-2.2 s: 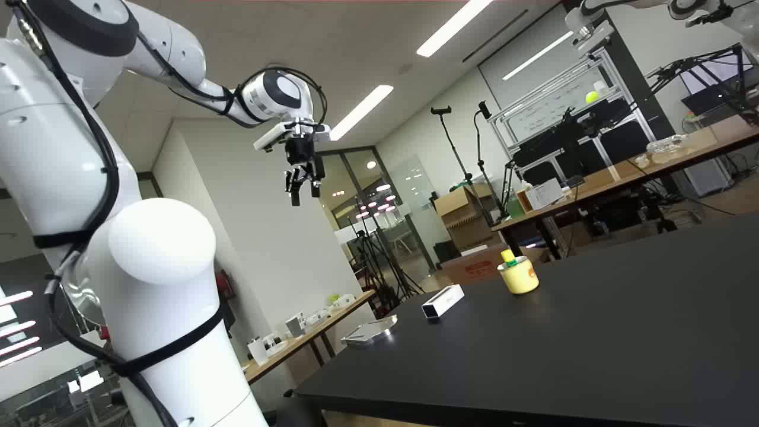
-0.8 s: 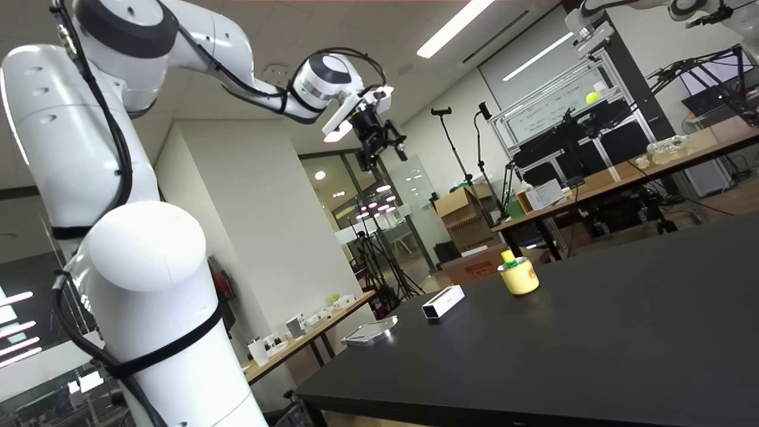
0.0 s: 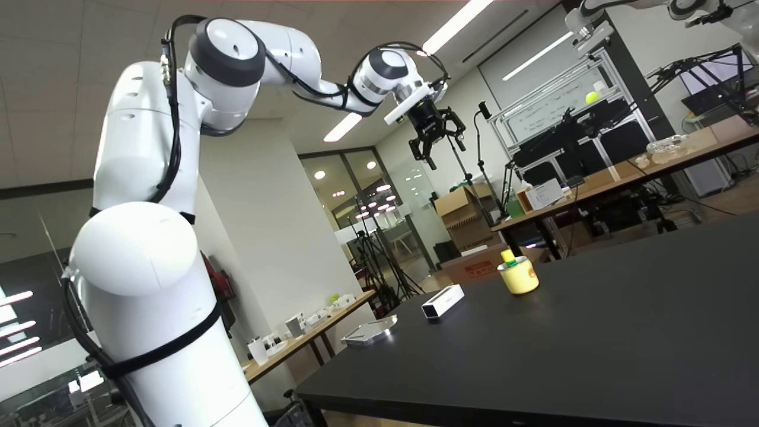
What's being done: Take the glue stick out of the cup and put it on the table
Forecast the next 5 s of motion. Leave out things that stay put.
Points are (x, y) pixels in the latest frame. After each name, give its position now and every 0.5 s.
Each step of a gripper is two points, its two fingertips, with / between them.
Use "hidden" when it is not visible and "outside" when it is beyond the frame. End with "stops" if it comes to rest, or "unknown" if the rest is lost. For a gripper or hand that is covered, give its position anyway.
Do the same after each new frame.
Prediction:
green and yellow glue stick: (515, 268) (515, 268) (515, 268) (515, 268) (515, 268) (515, 268) (515, 268) (515, 268) (515, 268) (511, 265) (502, 254)
gripper: (463, 150)/(437, 168) (464, 147)/(437, 165) (482, 154)/(456, 172) (501, 185)/(475, 201) (498, 208)/(473, 222) (505, 222)/(479, 236) (506, 220)/(480, 234) (517, 240)/(490, 253) (519, 258)/(499, 266) (515, 257)/(505, 262) (504, 245)/(494, 249)

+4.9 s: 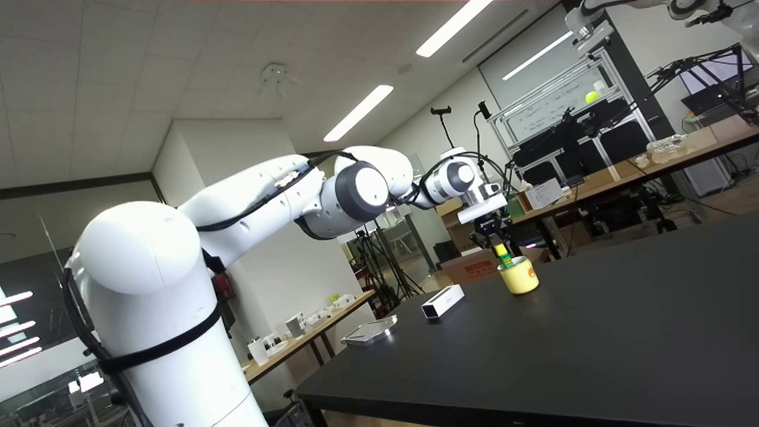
green and yellow glue stick: (506, 261) (492, 236) (487, 229) (486, 232) (487, 233) (496, 233) (501, 232) (500, 236) (495, 246) (488, 258) (482, 271)
gripper: (509, 252)/(499, 256) (493, 225)/(484, 230) (489, 219)/(479, 224) (487, 223)/(478, 228) (488, 224)/(478, 229) (499, 224)/(489, 229) (503, 219)/(494, 225) (502, 222)/(492, 228) (492, 237)/(481, 243) (484, 251)/(472, 257) (482, 259)/(471, 265)

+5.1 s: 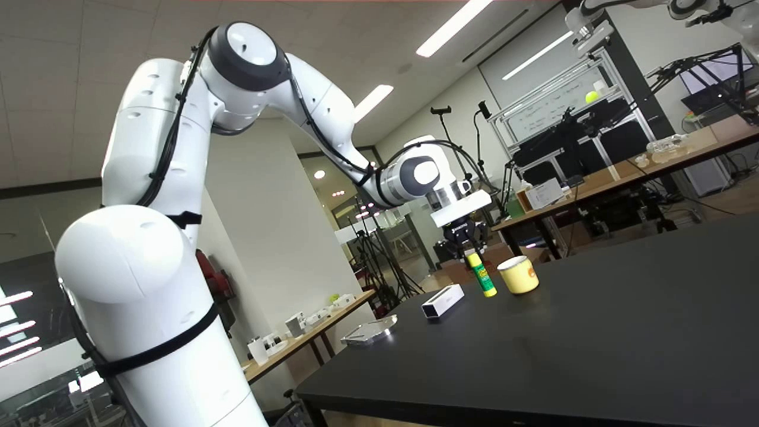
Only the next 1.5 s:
green and yellow glue stick: (480, 274) (487, 281) (493, 288) (498, 293)
gripper: (483, 262)/(472, 267) (489, 268)/(478, 273) (496, 277)/(485, 282) (499, 281)/(489, 287)

